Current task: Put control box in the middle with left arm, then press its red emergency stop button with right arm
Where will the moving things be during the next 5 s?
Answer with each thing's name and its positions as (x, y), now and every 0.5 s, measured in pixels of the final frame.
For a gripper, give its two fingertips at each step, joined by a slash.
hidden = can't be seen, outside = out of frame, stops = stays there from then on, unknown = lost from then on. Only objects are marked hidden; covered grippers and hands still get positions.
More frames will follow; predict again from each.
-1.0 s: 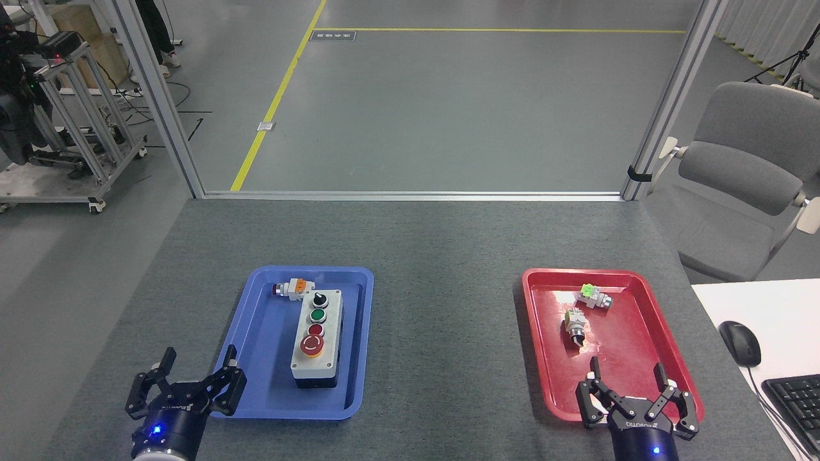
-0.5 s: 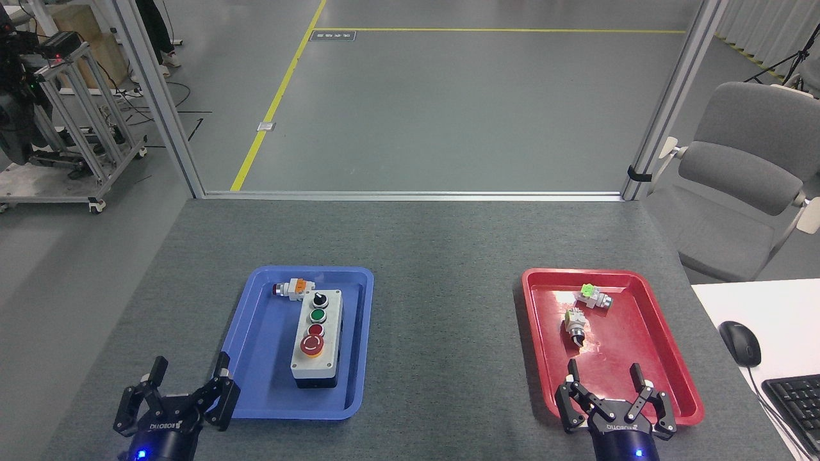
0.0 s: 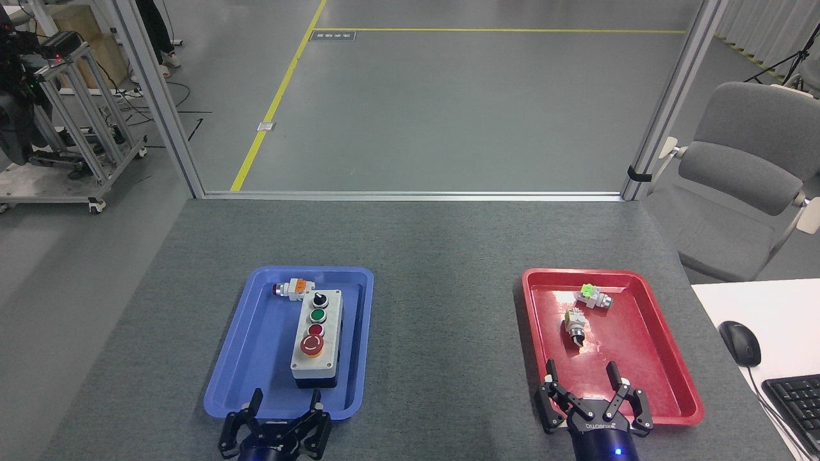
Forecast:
grey control box with buttons: (318, 338) (318, 338) (318, 338) (320, 336) (315, 331) (309, 314) (354, 305) (433, 342) (443, 349) (443, 356) (442, 357)
robot's left gripper: (257, 390)/(310, 388) (273, 377)/(325, 375) (289, 374)/(339, 373) (291, 364)/(339, 364) (287, 351)/(331, 351) (303, 332)/(303, 332) (352, 322)/(352, 322) (424, 358)/(424, 358) (411, 354)/(452, 374) (414, 369)/(459, 393) (310, 356)/(357, 370)
robot's right gripper: (606, 361)/(552, 360) (593, 359)/(539, 359) (586, 359)/(535, 359) (581, 359)/(530, 360) (574, 361)/(524, 363) (577, 361)/(527, 363) (586, 364)/(536, 362) (577, 363)/(528, 362) (568, 362)/(521, 362) (561, 361)/(516, 362) (540, 358)/(515, 360)

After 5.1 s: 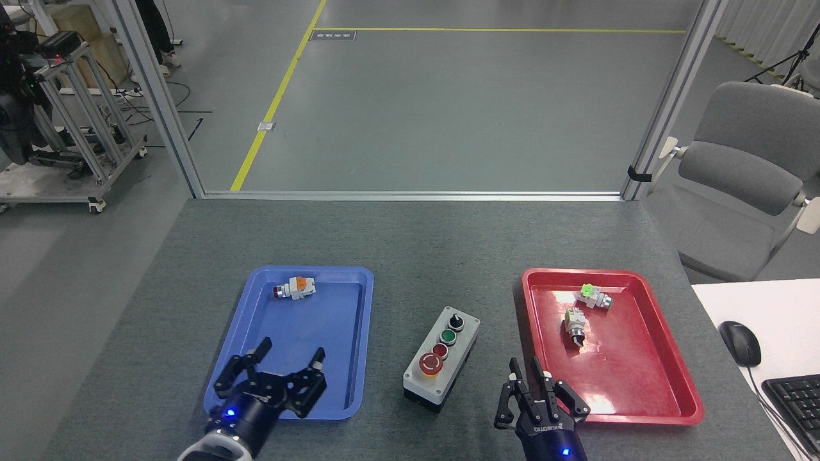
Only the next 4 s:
robot's left gripper: (268, 339)/(316, 347) (184, 307)/(232, 300) (177, 306)/(226, 294) (179, 307)/(228, 296) (215, 329)/(263, 321) (236, 341)/(282, 332) stops
robot's right gripper: (528, 357)/(514, 359) (455, 348)/(455, 348) (413, 356)/(413, 356) (412, 361)/(412, 361) (414, 348)/(414, 348) (424, 353)/(424, 353) (431, 348)/(431, 348) (548, 339)/(496, 342) (629, 361)/(572, 356)

